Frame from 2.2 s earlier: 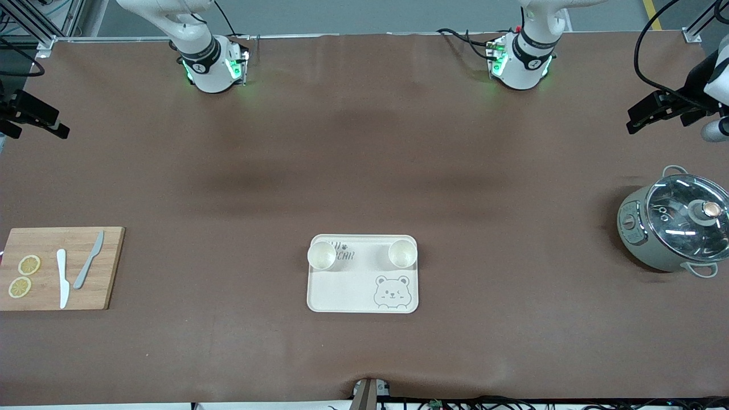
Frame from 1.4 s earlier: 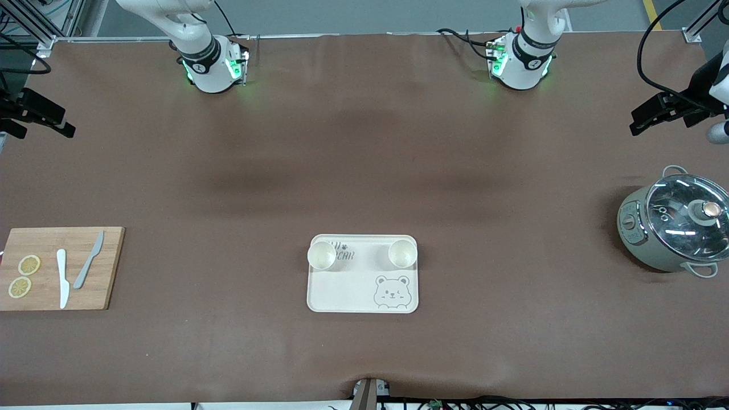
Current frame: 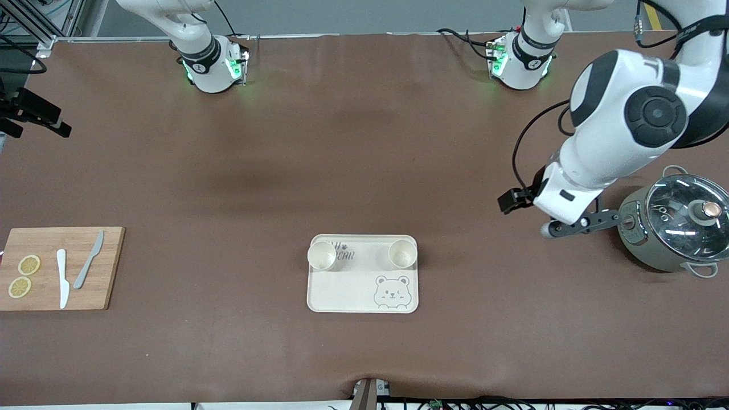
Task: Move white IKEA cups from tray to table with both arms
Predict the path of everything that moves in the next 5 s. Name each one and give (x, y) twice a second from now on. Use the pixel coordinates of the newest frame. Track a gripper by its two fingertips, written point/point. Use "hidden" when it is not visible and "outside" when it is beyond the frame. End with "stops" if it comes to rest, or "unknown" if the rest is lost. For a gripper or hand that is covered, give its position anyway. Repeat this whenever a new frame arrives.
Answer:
white cup: (402, 253) (402, 253) (402, 253) (402, 253) (402, 253) (404, 255) (405, 256) (410, 259) (443, 257) (499, 248) (524, 242)
robot's left gripper: (506, 210)/(545, 202) (455, 243)/(493, 239) (426, 244)/(461, 243) (415, 248)/(448, 246) (407, 256)/(438, 255) (404, 258)/(433, 257) (411, 258)/(424, 258) (416, 259)/(418, 259) (457, 259)/(459, 259) (515, 243)/(516, 243) (531, 240)/(532, 240)
robot's right gripper: (24, 134)/(69, 133) (21, 134)/(66, 134) (18, 138)/(62, 139) (21, 145)/(65, 146) (25, 151)/(68, 153) (26, 152)/(69, 153) (53, 169)/(93, 171) (58, 169)/(97, 171) (67, 168)/(106, 169) (78, 174)/(115, 176) (83, 177)/(121, 177)

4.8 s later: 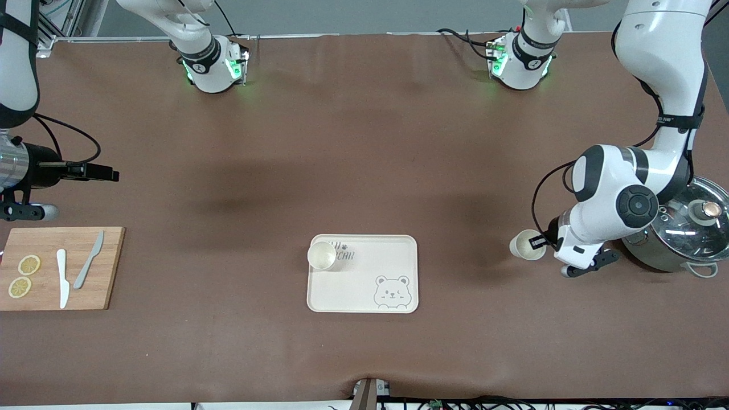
robot's left gripper: (537, 242)/(538, 241) (529, 237)/(530, 237) (531, 238)/(540, 234) (540, 247)/(569, 236) (582, 258)/(612, 245) (602, 264)/(634, 250) (610, 256)/(643, 242) (632, 234)/(671, 221) (638, 201)/(682, 190) (657, 145)/(707, 137) (650, 137)/(699, 130)
robot's right gripper: (80, 175)/(117, 176) (89, 178)/(128, 177) (79, 191)/(118, 192) (107, 214)/(144, 214) (165, 226)/(202, 228) (253, 251)/(284, 255) (267, 256)/(298, 261) (282, 255)/(312, 260) (295, 254)/(319, 258) (307, 253)/(318, 254) (312, 253)/(312, 254)

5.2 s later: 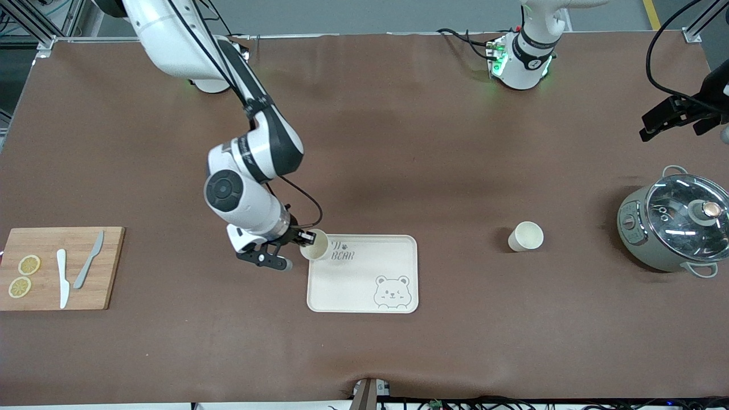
white cup: (316, 245) (264, 214) (222, 207) (185, 193) (163, 183) (165, 182) stops
robot's left gripper: (644, 138)/(693, 132) (629, 140)/(678, 136) (622, 141)/(669, 137) (622, 139)/(669, 136) (621, 138)/(669, 135) (624, 138)/(671, 134) (628, 138)/(675, 133) (630, 136)/(678, 132) (631, 131)/(680, 126) (628, 124)/(678, 120) (622, 121)/(671, 118)
robot's right gripper: (304, 243)/(305, 243) (251, 202)/(252, 202) (197, 212)/(198, 212) (162, 191)/(162, 191) (144, 184)/(145, 184) (152, 184)/(152, 184) (149, 184)/(162, 182) (139, 179)/(165, 174) (80, 195)/(114, 184) (38, 171)/(80, 166) (12, 140)/(57, 139)

